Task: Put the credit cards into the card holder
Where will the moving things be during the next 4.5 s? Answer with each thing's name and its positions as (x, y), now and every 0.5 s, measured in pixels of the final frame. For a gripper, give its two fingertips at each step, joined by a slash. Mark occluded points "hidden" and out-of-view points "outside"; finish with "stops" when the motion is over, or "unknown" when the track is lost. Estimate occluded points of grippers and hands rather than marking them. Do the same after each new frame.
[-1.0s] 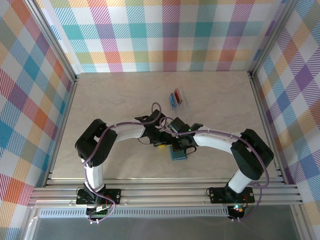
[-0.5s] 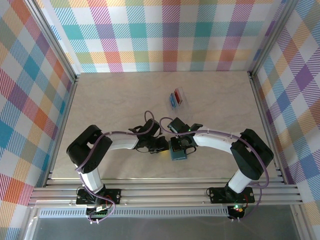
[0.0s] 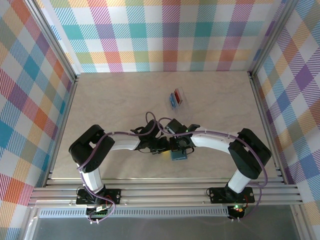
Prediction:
robot's left gripper: (169, 150)/(171, 150) (170, 150)/(171, 150) (161, 146)/(163, 145) (147, 140)/(151, 138) (138, 136)/(147, 132) (112, 119)/(130, 113) (99, 116)/(118, 110) (93, 119)/(111, 113) (90, 125)/(107, 119) (96, 123)/(112, 118)
robot's right gripper: (177, 146)/(177, 146) (176, 147)/(176, 147) (177, 148)/(177, 148) (178, 149)/(178, 149) (172, 148)/(177, 148) (162, 140)/(180, 136) (201, 107)/(220, 109) (211, 108)/(230, 110) (209, 116)/(227, 116) (211, 118)/(228, 118)

